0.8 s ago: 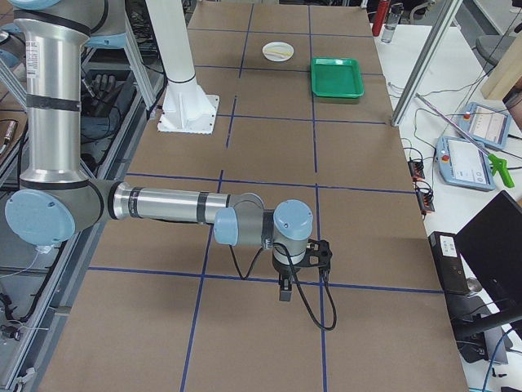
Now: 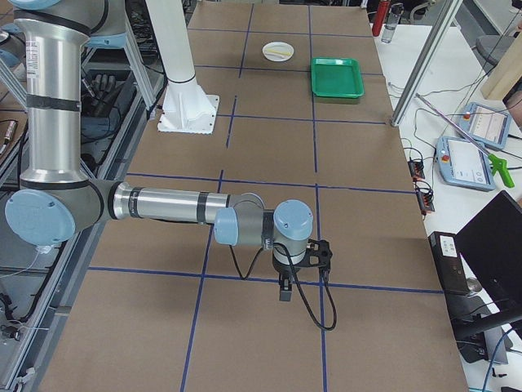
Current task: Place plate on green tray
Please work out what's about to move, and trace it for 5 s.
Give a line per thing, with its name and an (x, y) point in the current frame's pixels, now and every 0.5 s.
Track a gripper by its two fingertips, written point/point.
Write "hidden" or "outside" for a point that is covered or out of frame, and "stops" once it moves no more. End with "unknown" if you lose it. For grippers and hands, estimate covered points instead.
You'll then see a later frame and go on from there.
white round plate: (278, 51) (278, 51) (278, 51) (278, 51) (279, 52) (280, 52) (293, 57) (313, 64) (323, 67) (333, 71) (342, 74)
right gripper: outside outside (281, 45)/(281, 42) (280, 45)/(280, 42) (280, 45)/(280, 43) (280, 44)/(280, 42) (290, 50)/(290, 47) (306, 58)/(306, 56) (316, 59)/(316, 57) (327, 61)/(326, 58) (335, 60)/(334, 58)

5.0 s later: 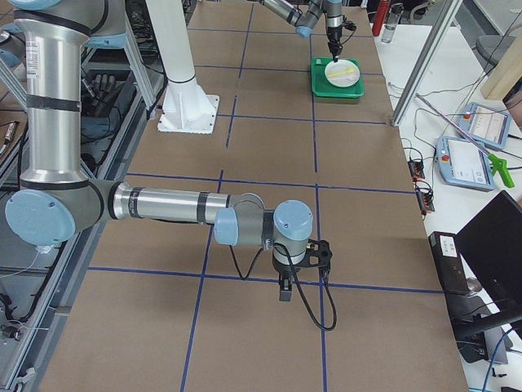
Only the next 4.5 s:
right gripper: (336, 62)/(335, 60) (325, 46)/(324, 44) (314, 31)/(313, 28) (306, 20)/(305, 16) outside outside outside outside outside outside

